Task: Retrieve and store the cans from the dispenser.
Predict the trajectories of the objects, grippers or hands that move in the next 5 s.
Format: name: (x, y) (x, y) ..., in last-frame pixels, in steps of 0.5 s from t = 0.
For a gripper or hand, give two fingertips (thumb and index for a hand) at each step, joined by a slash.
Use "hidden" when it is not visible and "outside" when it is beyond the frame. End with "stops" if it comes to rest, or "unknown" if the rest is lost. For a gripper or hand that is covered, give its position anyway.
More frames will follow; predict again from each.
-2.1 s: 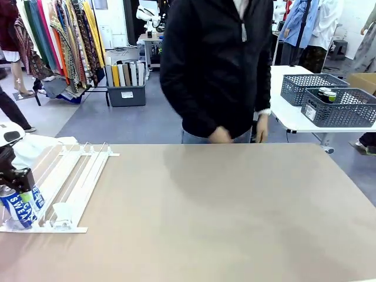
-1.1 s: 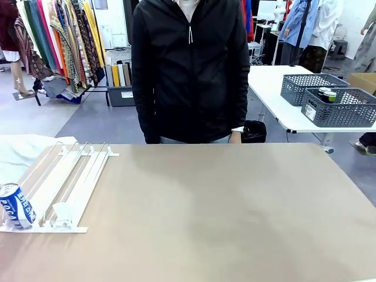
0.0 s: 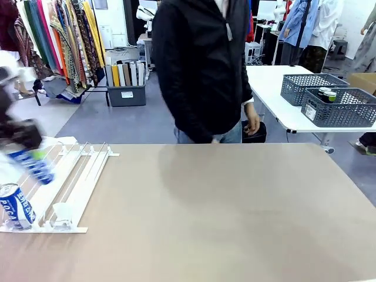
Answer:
blue Pocari Sweat can: (32, 165) (99, 179) (167, 193) (170, 195) (172, 197) (175, 199) (175, 199) (175, 199) (175, 199) (178, 197) (194, 188)
gray perforated plastic basket: (313, 90) (312, 89) (311, 89) (309, 118) (307, 147) (304, 176) stops
human hand on the left: (219, 145)/(216, 152) (263, 115)/(261, 122) (307, 86)/(305, 93) (292, 104)/(291, 114) (277, 121)/(276, 134) (263, 139)/(261, 155) (230, 126)/(233, 137) (173, 147)/(170, 153) (159, 150)/(155, 157) (166, 149)/(162, 157) (187, 152)/(181, 164)
human hand on the right: (247, 130)/(249, 135) outside outside outside outside (307, 143)/(321, 145) (281, 125)/(288, 130) (229, 143)/(233, 148) (222, 144)/(227, 151) (235, 146)/(239, 153) (249, 145)/(252, 152)
robot's left gripper: (40, 157)/(18, 156) (165, 167)/(146, 163) (176, 191)/(160, 185) (181, 193)/(165, 188) (186, 190)/(160, 183) (175, 168)/(145, 163) (69, 154)/(48, 170) outside outside outside outside

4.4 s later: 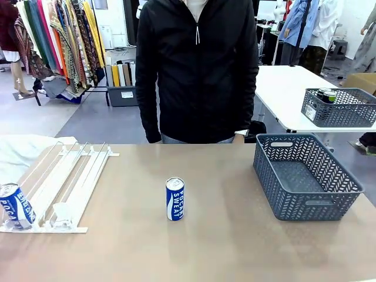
blue Pocari Sweat can: (175, 199) (191, 190) (206, 180) (249, 166) (299, 155) stops
blue Pocari Sweat can: (18, 207) (18, 207) (18, 207) (18, 207) (18, 207) (18, 207) (18, 207) (18, 207) (18, 207) (17, 205) (10, 192)
human hand on the left: (162, 149)/(158, 156) (183, 152)/(177, 163) (203, 155)/(197, 170) (250, 149)/(249, 165) (300, 142)/(309, 152) (252, 139)/(255, 146) (191, 138)/(186, 143) (169, 147)/(164, 154) (167, 150)/(162, 156) (167, 149)/(162, 156) (179, 147)/(174, 154)
human hand on the right: (233, 146)/(237, 153) (246, 145)/(250, 152) (259, 144)/(263, 151) (267, 144)/(271, 150) outside outside (241, 143)/(246, 149) (235, 143)/(239, 149) (238, 144)/(242, 150) (238, 143)/(243, 149) (243, 143)/(248, 150)
robot's left gripper: outside outside outside outside outside (20, 184)/outside (33, 198)/(0, 199) (32, 201)/outside (25, 204)/(1, 205) (22, 205)/(2, 205) (10, 189)/outside

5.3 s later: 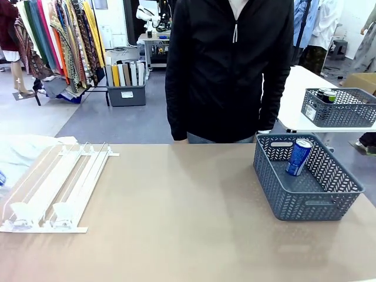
blue Pocari Sweat can: (0, 175) (1, 169) (28, 167) (140, 179) (178, 197) (180, 197) (181, 197) (182, 197) (182, 197) (197, 184) (213, 172)
human hand on the left: (189, 147)/(184, 154) (193, 146)/(188, 153) (195, 145)/(190, 152) (189, 145)/(184, 153) (186, 145)/(181, 152) outside outside outside (204, 132)/(199, 137) (209, 142)/(203, 154) (214, 152)/(207, 171)
human hand on the right: (254, 143)/(258, 150) (261, 144)/(265, 151) (264, 145)/(268, 151) (250, 143)/(255, 149) (246, 142)/(250, 149) stops
robot's left gripper: outside outside (4, 159)/outside (155, 177)/(137, 170) (186, 203)/(171, 195) (187, 196)/(172, 189) (187, 196)/(172, 189) (192, 194)/(169, 185) (177, 174)/(148, 166) (69, 120)/(42, 131) outside

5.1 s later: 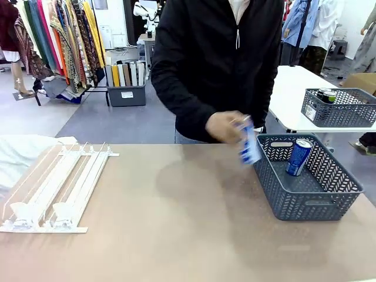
blue Pocari Sweat can: (299, 157) (299, 157) (299, 157) (299, 157) (299, 157) (298, 156) (297, 155) (299, 144) (312, 92) (305, 72) (290, 90)
blue Pocari Sweat can: (247, 140) (278, 157) (277, 158) (277, 158) (277, 158) (277, 157) (277, 156) (282, 145) (306, 91) (300, 70) (288, 88)
gray perforated plastic basket: (305, 177) (305, 177) (305, 177) (305, 177) (305, 177) (305, 175) (305, 174) (308, 160) (325, 98) (316, 72) (298, 91)
human hand on the left: (248, 119)/(244, 137) (283, 141)/(280, 151) (239, 133)/(238, 143) (171, 145)/(166, 152) (169, 150)/(164, 158) (201, 145)/(198, 158) (234, 141)/(232, 158) (267, 129)/(267, 149) (303, 87)/(303, 98) (309, 72)/(309, 78) (298, 90)/(296, 96)
human hand on the right: (247, 142)/(251, 149) (247, 142)/(251, 149) (243, 142)/(247, 149) (232, 143)/(237, 150) (240, 143)/(245, 149) (261, 140)/(267, 143) (283, 137)/(290, 137) (298, 125)/(307, 123) (292, 79)/(300, 77) (279, 59)/(285, 57) outside

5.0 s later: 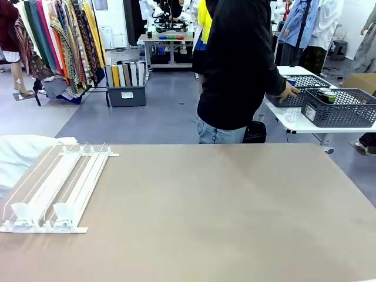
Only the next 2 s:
blue Pocari Sweat can: (290, 90) (305, 88) stops
blue Pocari Sweat can: (288, 88) (313, 90) stops
gray perforated plastic basket: (298, 91) (318, 91) stops
human hand on the left: (298, 90)/(296, 96) (272, 114)/(266, 120) (218, 145)/(214, 152) (169, 149)/(164, 156) (161, 149)/(157, 156)
human hand on the right: outside (284, 84)/(292, 78) (260, 116)/(261, 121) (231, 142)/(236, 147) (234, 143)/(238, 149)

